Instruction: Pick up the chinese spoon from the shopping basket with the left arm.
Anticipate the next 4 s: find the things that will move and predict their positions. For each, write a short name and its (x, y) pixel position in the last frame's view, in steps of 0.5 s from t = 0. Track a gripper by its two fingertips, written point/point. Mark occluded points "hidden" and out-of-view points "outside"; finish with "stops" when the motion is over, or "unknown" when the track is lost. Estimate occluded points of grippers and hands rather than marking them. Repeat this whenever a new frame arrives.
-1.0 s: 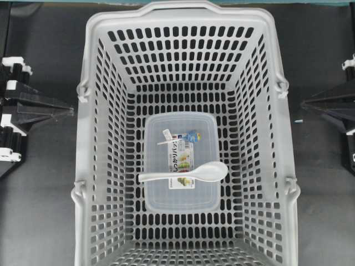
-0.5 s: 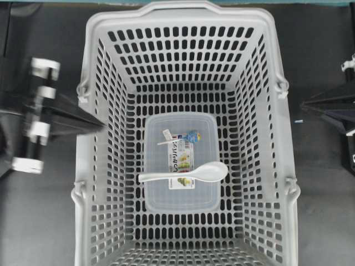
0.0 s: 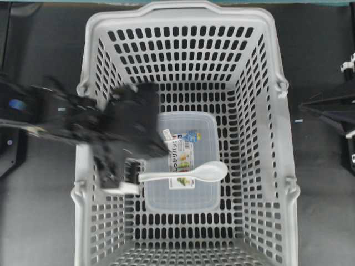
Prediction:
white chinese spoon: (186, 173) (186, 173) hidden (188, 180) (195, 170) (197, 162) (199, 155) stops
robot's left gripper: (163, 149)/(163, 153) (183, 154)/(180, 190) (182, 160)/(180, 198) (182, 174)/(181, 182) (187, 164)/(186, 173) (183, 153)/(183, 163) (184, 149)/(185, 159) stops
robot's right gripper: (306, 110)/(305, 99) (309, 127)/(307, 82) stops

